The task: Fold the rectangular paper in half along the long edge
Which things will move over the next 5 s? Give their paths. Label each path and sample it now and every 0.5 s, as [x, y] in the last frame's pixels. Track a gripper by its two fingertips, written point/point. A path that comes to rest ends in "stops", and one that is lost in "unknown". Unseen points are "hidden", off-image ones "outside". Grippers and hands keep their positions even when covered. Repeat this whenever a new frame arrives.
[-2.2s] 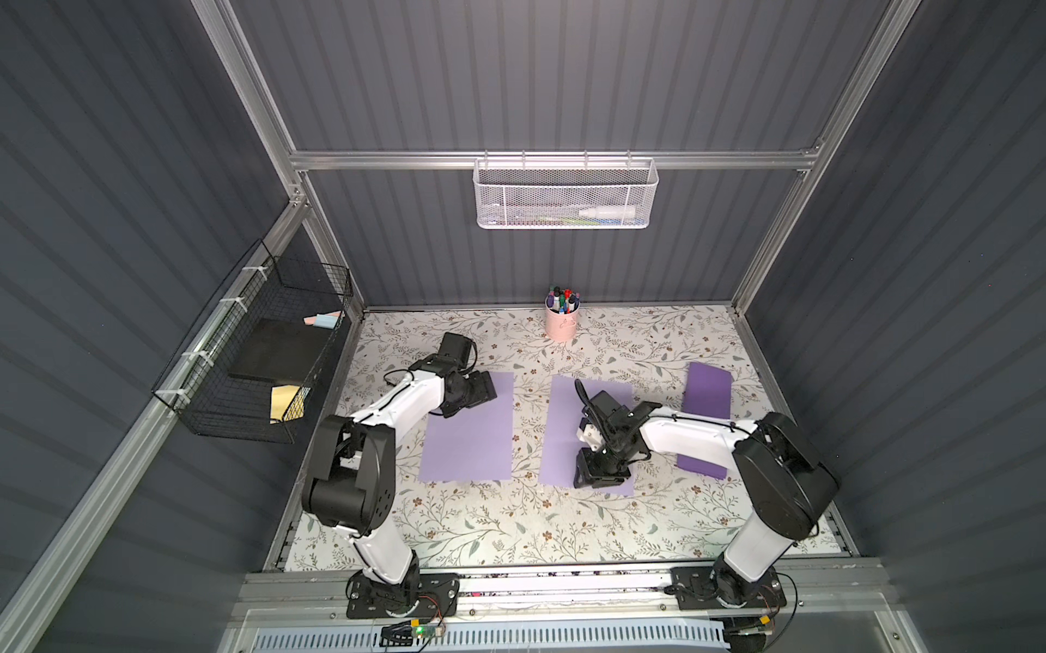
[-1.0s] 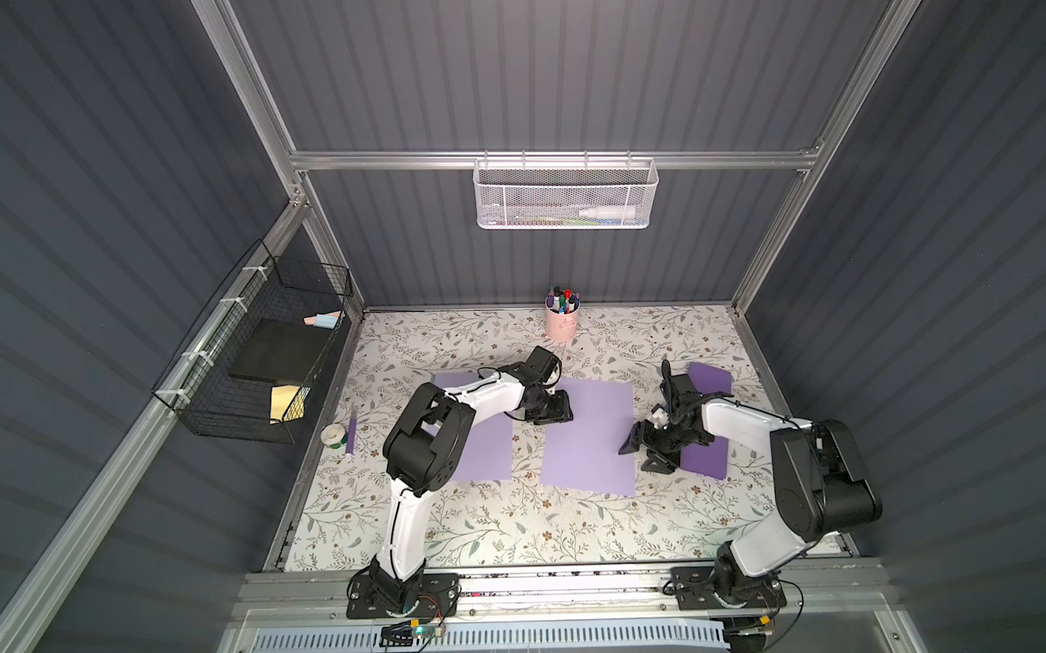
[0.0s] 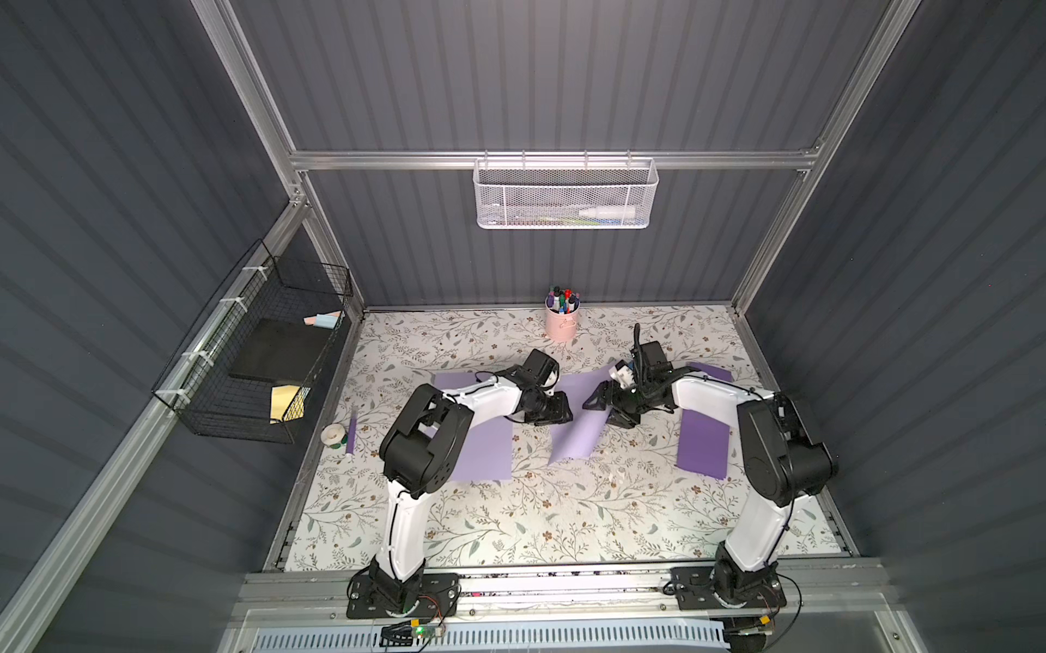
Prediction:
right gripper: [582, 406]/[606, 421] [590, 382]/[615, 398] [601, 395]/[623, 406] [616, 403]/[635, 414] [630, 411]/[648, 421] [612, 410]/[627, 421] [592, 405]/[603, 418] [592, 398]/[604, 412] [594, 399]/[611, 415] [595, 400]/[617, 418] [597, 396]/[624, 414]

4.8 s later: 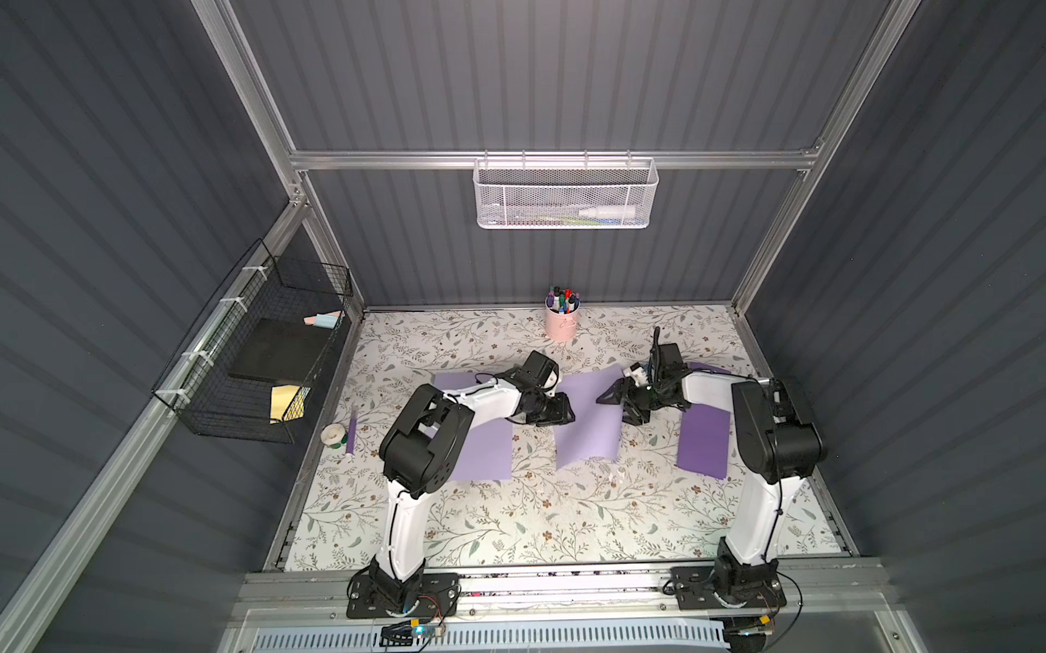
light purple paper sheet: [588, 416] [595, 420] [597, 424] [597, 425] [597, 426] [590, 433] [583, 439] [582, 441] [586, 441] stops
left gripper: [575, 420]/[572, 413] [575, 420]/[572, 413] [575, 420]/[572, 413] [575, 420]/[572, 413] [575, 420]/[572, 413] [574, 424]/[571, 416] [566, 430]/[565, 422] [556, 435]/[556, 427] stops
right gripper: [597, 400]/[621, 420] [597, 389]/[628, 406] [611, 410]/[637, 423] [618, 416]/[639, 424] [622, 415]/[639, 420] [613, 421]/[623, 426] [599, 425]/[604, 430] stops

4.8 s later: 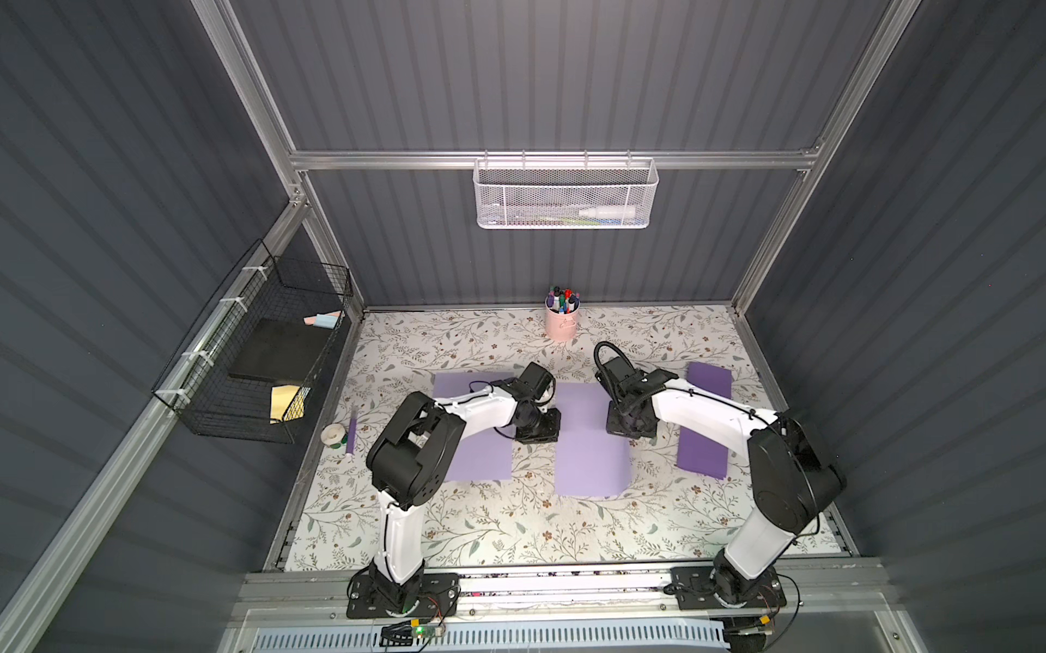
right gripper: [606, 429]/[611, 434] [596, 426]/[601, 431] [583, 423]/[588, 428] [567, 426]/[572, 430] [563, 427]/[567, 432] [562, 429]/[567, 434] [562, 429]/[567, 434] [565, 429]/[571, 434] [567, 429]/[580, 439] [567, 429]/[585, 441] [572, 422]/[591, 435]

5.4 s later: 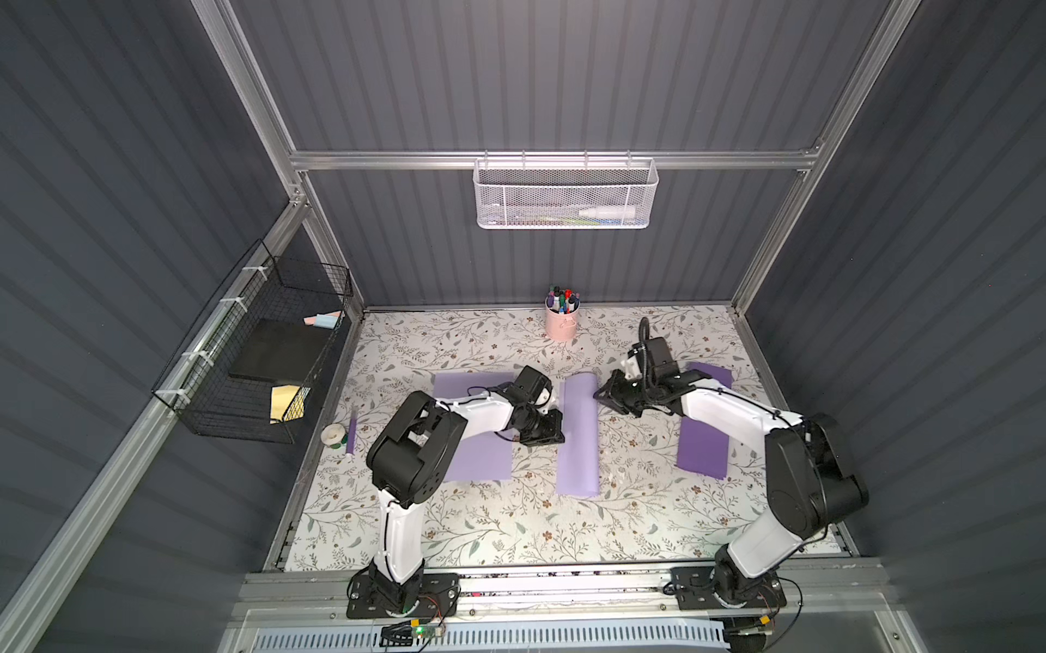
left gripper: [565, 441]/[564, 434] [565, 441]/[564, 434] [565, 441]/[564, 434] [556, 432]/[553, 425] [545, 422]/[541, 416] [545, 429]/[543, 423] [546, 431]/[544, 424] [546, 431]/[544, 424] [547, 424]/[544, 418] [549, 420]/[546, 413] [556, 428]/[554, 421]
right gripper: [593, 395]/[615, 410] [586, 395]/[604, 410] [580, 397]/[595, 412] [578, 402]/[596, 417] [576, 406]/[594, 420] [572, 408]/[590, 421] stops

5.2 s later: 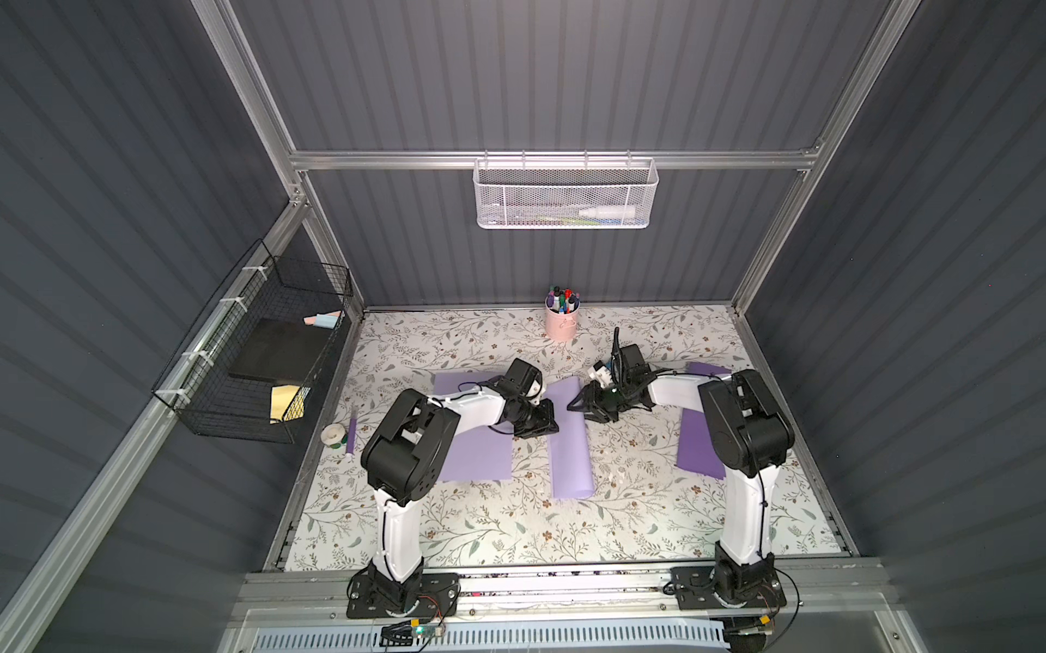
right gripper: [567, 408]/[585, 418] [570, 410]/[585, 418] [581, 413]/[588, 418] [576, 417]/[581, 420] [572, 425]/[577, 428] [574, 426]/[578, 431] [574, 426]/[577, 429] [578, 425]/[582, 429] [589, 420]/[594, 424] [573, 408]/[578, 411] [603, 407]/[608, 410]

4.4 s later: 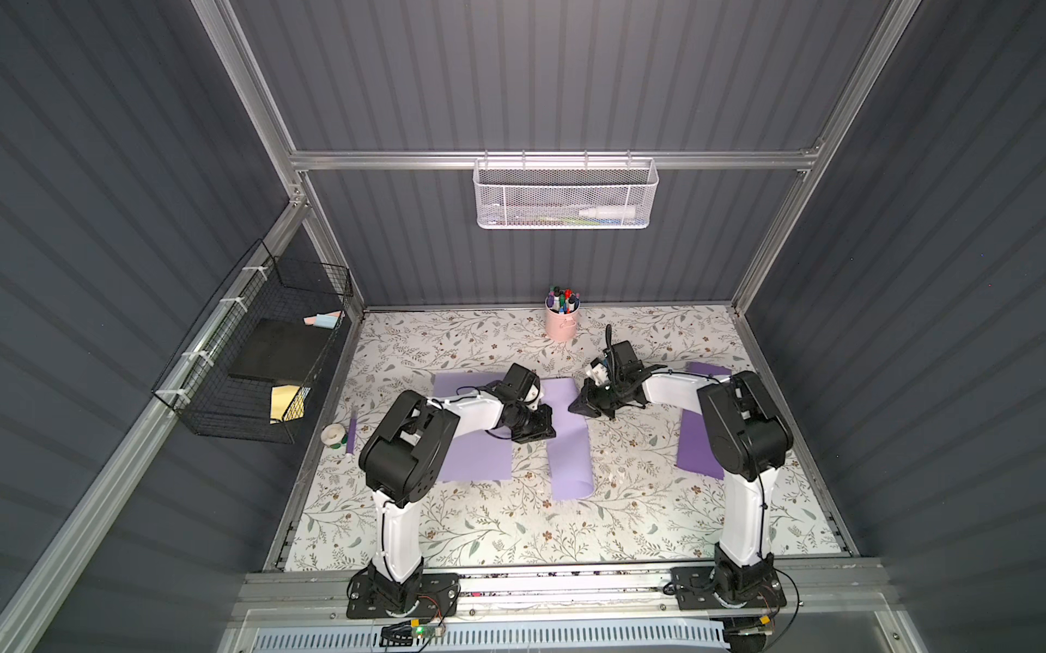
right gripper: [567, 408]/[572, 411] [597, 407]/[602, 410] [576, 405]/[580, 409] [595, 396]/[599, 401] [569, 390]/[574, 395] [569, 400]/[574, 405] [575, 394]/[580, 399] [600, 394]/[605, 398] [580, 415]/[585, 419] [588, 424]/[593, 427] [583, 427]/[587, 430]

